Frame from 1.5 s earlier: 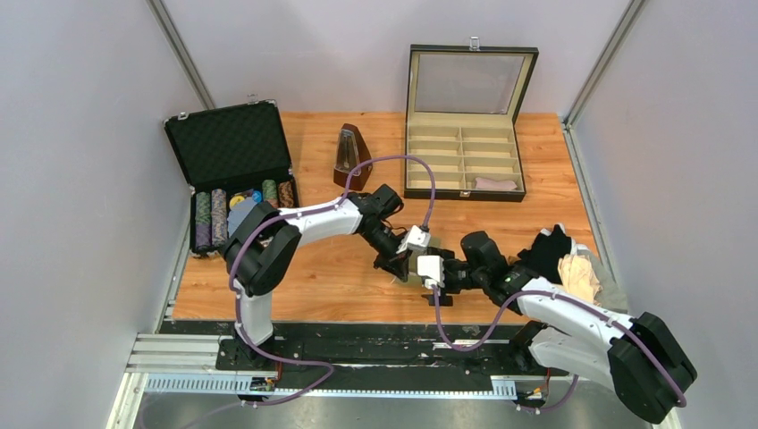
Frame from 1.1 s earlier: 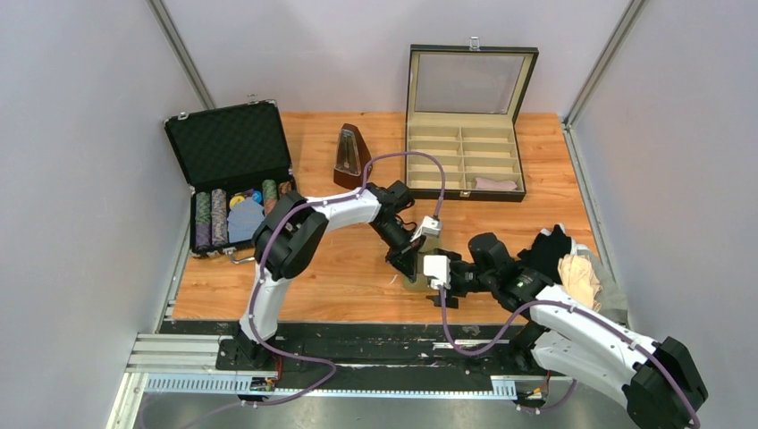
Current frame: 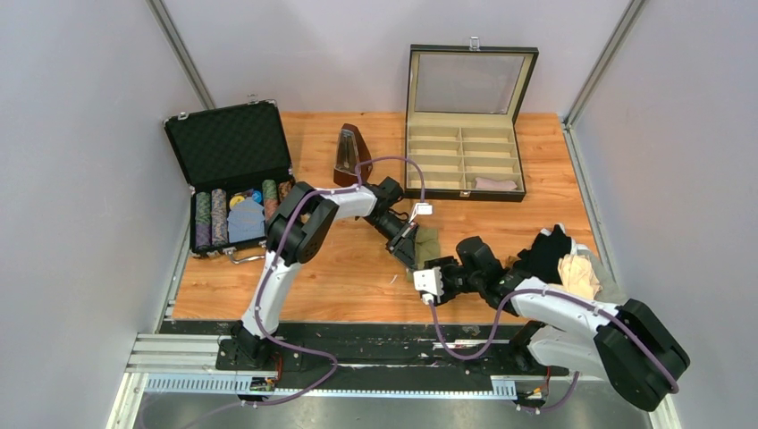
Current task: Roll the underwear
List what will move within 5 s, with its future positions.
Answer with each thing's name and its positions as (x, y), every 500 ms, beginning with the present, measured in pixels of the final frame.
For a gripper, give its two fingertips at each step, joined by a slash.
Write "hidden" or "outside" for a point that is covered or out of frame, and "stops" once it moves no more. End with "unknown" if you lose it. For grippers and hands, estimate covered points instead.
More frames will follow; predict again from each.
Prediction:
olive green underwear: (423, 254) (421, 256) (420, 258) (418, 260) (421, 262) (426, 264) (434, 268) (437, 270) (433, 273) stops
robot's left gripper: (417, 272)/(417, 272) (417, 268)/(417, 268) (402, 256)/(406, 255) (391, 252)/(392, 277) (411, 259)/(406, 281) (418, 271)/(414, 286) (421, 276)/(421, 276) (426, 285)/(426, 285) (425, 280)/(425, 280) stops
robot's right gripper: (425, 288)/(423, 269) (425, 286)/(422, 271) (421, 274)/(420, 271) (421, 272)/(421, 270) (424, 278)/(423, 275) (423, 276)/(423, 274) (431, 268)/(434, 248) (457, 266)/(472, 236) (447, 292)/(445, 274) (437, 307)/(431, 286) (433, 294)/(430, 277)

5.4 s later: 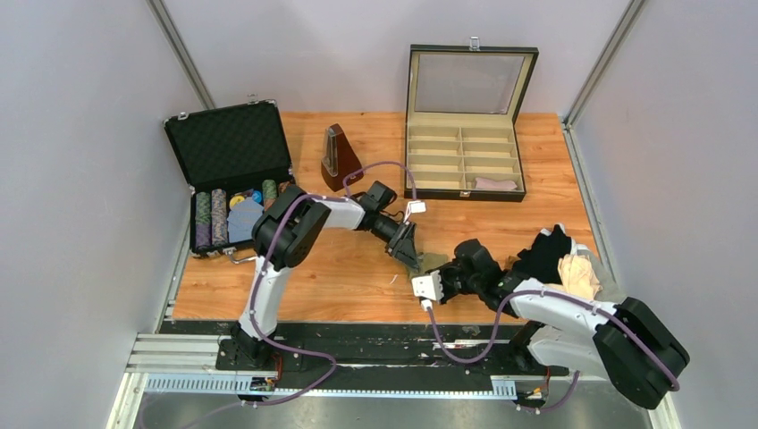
olive green underwear: (430, 270) (426, 276) (428, 274) (429, 274) (434, 274) (441, 271) (443, 278) (441, 287) (438, 289) stops
robot's left gripper: (417, 268)/(419, 269) (387, 212)/(394, 225) (385, 244)/(384, 267) (408, 264)/(398, 283) (429, 266)/(421, 278) (435, 264)/(435, 264) (431, 279)/(431, 280) (431, 288)/(431, 289) (430, 295)/(429, 296) (428, 296)/(428, 296) (422, 288)/(421, 292)
robot's right gripper: (428, 279)/(427, 274) (428, 285)/(428, 279) (427, 279)/(427, 275) (428, 274)/(428, 272) (431, 273)/(432, 271) (444, 252)/(454, 236) (497, 232)/(523, 207) (475, 309)/(476, 276) (453, 322)/(443, 293) (442, 302)/(437, 281) (437, 299)/(436, 295)

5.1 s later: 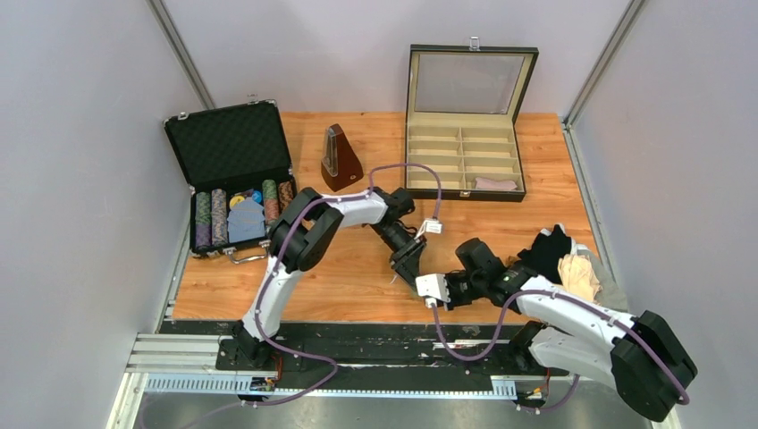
olive green underwear: (434, 287) (431, 286) (432, 284) (434, 283) (440, 282) (448, 280) (445, 282) (448, 280) (443, 274) (441, 242) (440, 209)
robot's left gripper: (417, 283)/(417, 288) (409, 257)/(407, 279) (428, 263)/(419, 283) (428, 277)/(425, 284) (432, 279)/(429, 283) (438, 279)/(436, 283) (441, 283)/(440, 286) (441, 281)/(440, 284) (429, 273)/(427, 282) (381, 214)/(383, 227) (356, 233)/(357, 252)
robot's right gripper: (437, 299)/(436, 295) (435, 290)/(435, 286) (433, 285)/(434, 283) (434, 285)/(435, 283) (441, 270)/(449, 258) (462, 283)/(468, 255) (454, 303)/(451, 281) (453, 296)/(450, 280) (444, 281)/(444, 278) (441, 225)/(441, 221) (443, 179)/(444, 176)

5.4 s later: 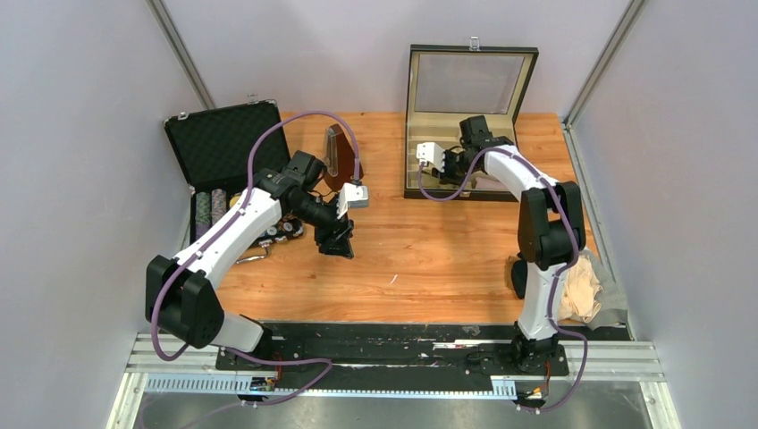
cream underwear: (577, 281) (577, 281) (577, 281) (577, 281) (576, 281) (575, 281) (573, 281) (499, 222) (451, 250) (444, 277) (442, 279)
robot's left gripper: (352, 237)/(353, 256) (351, 238)/(353, 256) (351, 239)/(352, 257) (352, 237)/(355, 255) (341, 190)/(360, 212) (340, 193)/(364, 203) (350, 202)/(372, 208) (350, 200)/(372, 207) (337, 192)/(361, 203) (343, 218)/(361, 229) (356, 227)/(367, 242)
robot's right gripper: (443, 181)/(443, 178) (442, 186)/(442, 183) (444, 187)/(444, 175) (445, 179)/(447, 166) (467, 173)/(495, 150) (565, 270)/(598, 278) (572, 277)/(583, 280) (539, 202)/(540, 202) (464, 205)/(472, 205) (469, 238)/(477, 230) (482, 325)/(478, 307)

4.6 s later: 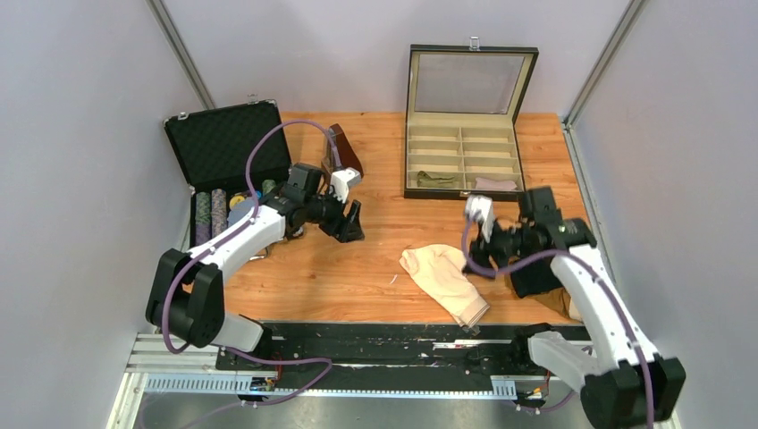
cream underwear: (443, 279) (442, 279) (440, 275) (438, 271) (422, 254) (397, 227) (431, 260) (437, 262) (439, 262) (441, 263) (430, 259)
robot's left gripper: (349, 225)/(363, 236) (356, 228)/(367, 242) (356, 227)/(368, 241) (356, 228)/(368, 242) (354, 228)/(366, 243) (321, 178)/(342, 199) (377, 221)/(383, 242) (416, 262)/(413, 284) (421, 257)/(420, 266) (416, 262)/(416, 262) (375, 246)/(375, 246)
robot's right gripper: (463, 270)/(468, 256) (482, 323)/(478, 306) (468, 305)/(465, 294) (447, 291)/(446, 286) (443, 278)/(443, 277) (410, 196)/(411, 195) (449, 248)/(450, 249) (458, 241)/(459, 241) (457, 240)/(458, 241) (459, 240)/(460, 240) (440, 238)/(440, 237)

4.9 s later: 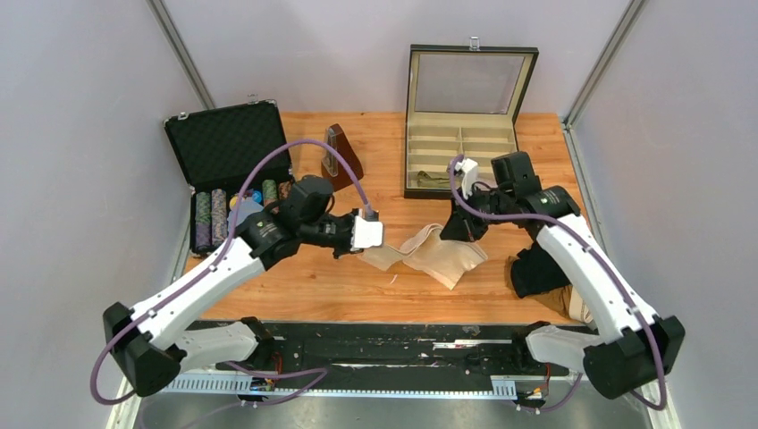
cream underwear: (431, 254) (423, 291) (418, 292) (412, 278) (405, 264) (403, 258) (403, 258) (402, 258) (400, 256) (395, 250) (393, 248)
robot's left gripper: (380, 243)/(380, 243) (357, 275)/(357, 275) (363, 256)/(363, 256) (368, 230)/(368, 230) (355, 219)/(355, 219) (359, 229)/(359, 229) (360, 226)/(360, 226) (360, 225)/(360, 225) (350, 216)/(350, 216) stops
robot's right gripper: (442, 235)/(443, 235) (448, 272)/(448, 271) (440, 274)/(440, 273) (432, 228)/(433, 223) (421, 219)/(432, 187) (357, 275)/(353, 260) (338, 287)/(333, 274) (339, 295)/(335, 286) (307, 270)/(306, 269) (325, 284)/(322, 279) (328, 281)/(326, 274)

